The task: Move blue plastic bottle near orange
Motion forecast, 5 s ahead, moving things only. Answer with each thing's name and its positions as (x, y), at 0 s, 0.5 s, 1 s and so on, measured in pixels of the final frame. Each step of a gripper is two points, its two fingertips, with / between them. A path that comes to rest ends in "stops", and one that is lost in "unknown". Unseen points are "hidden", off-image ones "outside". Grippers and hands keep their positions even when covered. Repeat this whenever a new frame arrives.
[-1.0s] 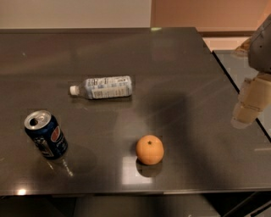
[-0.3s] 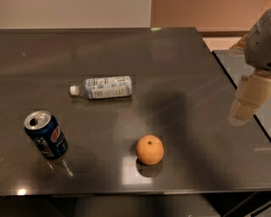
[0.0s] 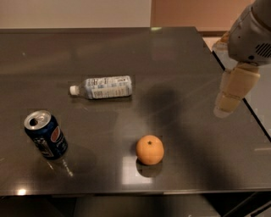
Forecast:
clear plastic water bottle: (103, 88) (103, 88) (103, 88) (103, 88) (103, 88) (103, 88) (103, 88) (103, 88) (103, 88) (107, 87) (117, 87)
robot gripper: (220, 114)/(214, 48) (191, 108)/(187, 50) (166, 103)/(163, 51) (151, 100)/(147, 52) (140, 98)/(136, 54) (132, 99)/(129, 57) (124, 100)/(121, 61) (119, 100)/(116, 67) (114, 96)/(113, 78) (118, 94)/(116, 77) (128, 94)/(127, 76)

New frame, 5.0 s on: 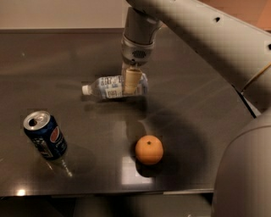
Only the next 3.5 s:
clear plastic water bottle: (117, 87) (133, 92) (147, 100) (157, 108) (163, 115) (166, 118) (166, 118) (167, 120)
robot gripper: (128, 94)/(127, 76) (146, 100)/(142, 81) (159, 108)/(155, 88) (170, 117)/(164, 94) (177, 123)/(170, 100) (180, 127)/(173, 103) (180, 128)/(173, 103) (183, 136)/(171, 97)

